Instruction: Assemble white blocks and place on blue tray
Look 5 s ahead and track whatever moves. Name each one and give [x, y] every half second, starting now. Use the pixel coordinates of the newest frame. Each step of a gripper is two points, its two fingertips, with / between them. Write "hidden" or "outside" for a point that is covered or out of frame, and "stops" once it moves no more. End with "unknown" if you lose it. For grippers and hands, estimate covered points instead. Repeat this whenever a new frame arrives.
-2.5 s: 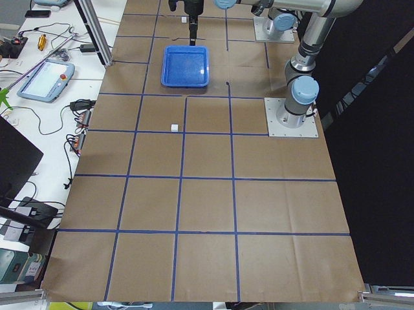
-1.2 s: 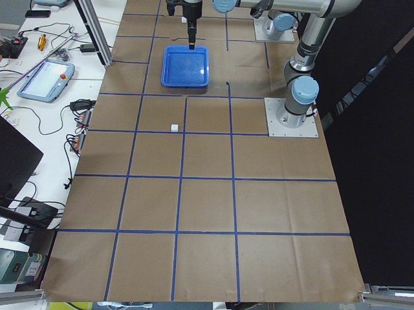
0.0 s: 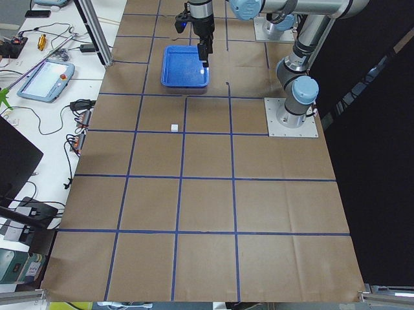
robot's left gripper: [206, 68]/[211, 56] [204, 79]/[216, 67] [198, 90]/[209, 76] [186, 106]/[195, 91] [175, 124]/[181, 108] [165, 130]/[171, 115] [167, 134]/[172, 120] [169, 134]/[172, 120] [169, 134]/[172, 121] [171, 136]/[174, 123] [172, 134]/[174, 125]
robot's right gripper: outside outside outside outside outside [191, 3]/[179, 4] [192, 15]/[179, 15] [190, 19]/[178, 18] stops

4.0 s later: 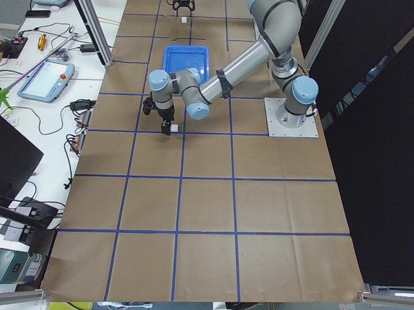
white block: [175, 128] [175, 128] [175, 129] [174, 124] [173, 107] [177, 94] [184, 83] [189, 74] [190, 68] stops
white block: [184, 19] [184, 19] [184, 19] [184, 19] [185, 19] [184, 17] [181, 13] stops
robot's left gripper: [169, 134]/[172, 121] [171, 136]/[174, 123] [172, 134]/[174, 125] [172, 132]/[173, 126] [169, 113]/[172, 109] [173, 90]/[178, 87] [185, 81]/[191, 80] [187, 74]/[193, 74] [188, 68]/[194, 69] stops
robot's right gripper: [191, 19]/[179, 19] [192, 20]/[179, 19] [192, 20]/[180, 20] [193, 22]/[182, 22] [190, 23]/[184, 23] [189, 22]/[184, 22] [185, 17]/[180, 17] [183, 14]/[178, 13] [183, 15]/[178, 14] [185, 17]/[180, 16] [186, 17]/[181, 16]

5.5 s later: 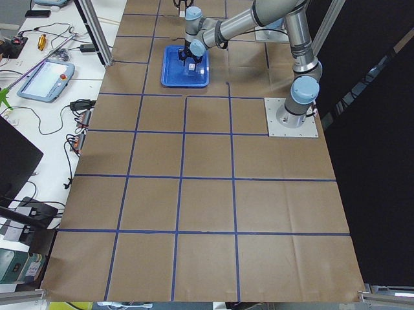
white block: [182, 14] [184, 17] [185, 24] [186, 32] [188, 41] [191, 50] [191, 53] [191, 57] [192, 59] stops
robot's left gripper: [185, 67]/[195, 68] [181, 61]/[195, 63] [176, 48]/[191, 52] [182, 40]/[199, 42] [183, 37]/[201, 38] [179, 43]/[197, 42] [180, 41]/[196, 35] [183, 42]/[193, 31] [186, 42]/[192, 29] [192, 43]/[195, 30] [192, 44]/[195, 32]
robot's right gripper: [186, 17]/[181, 17] [188, 20]/[182, 19] [190, 26]/[185, 26] [189, 34]/[184, 34] [191, 45]/[185, 45] [194, 53]/[189, 52] [194, 59]/[189, 58] [194, 60]/[189, 60] [195, 62]/[190, 61] stops

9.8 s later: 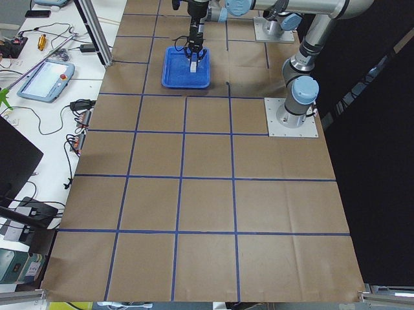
robot's right gripper: [197, 67]/[192, 66] [197, 67]/[192, 67] [199, 68]/[191, 66] [201, 67]/[189, 65] [202, 66]/[188, 64] [205, 59]/[191, 57] [204, 43]/[192, 40] [201, 25]/[193, 20] [200, 7]/outside outside outside

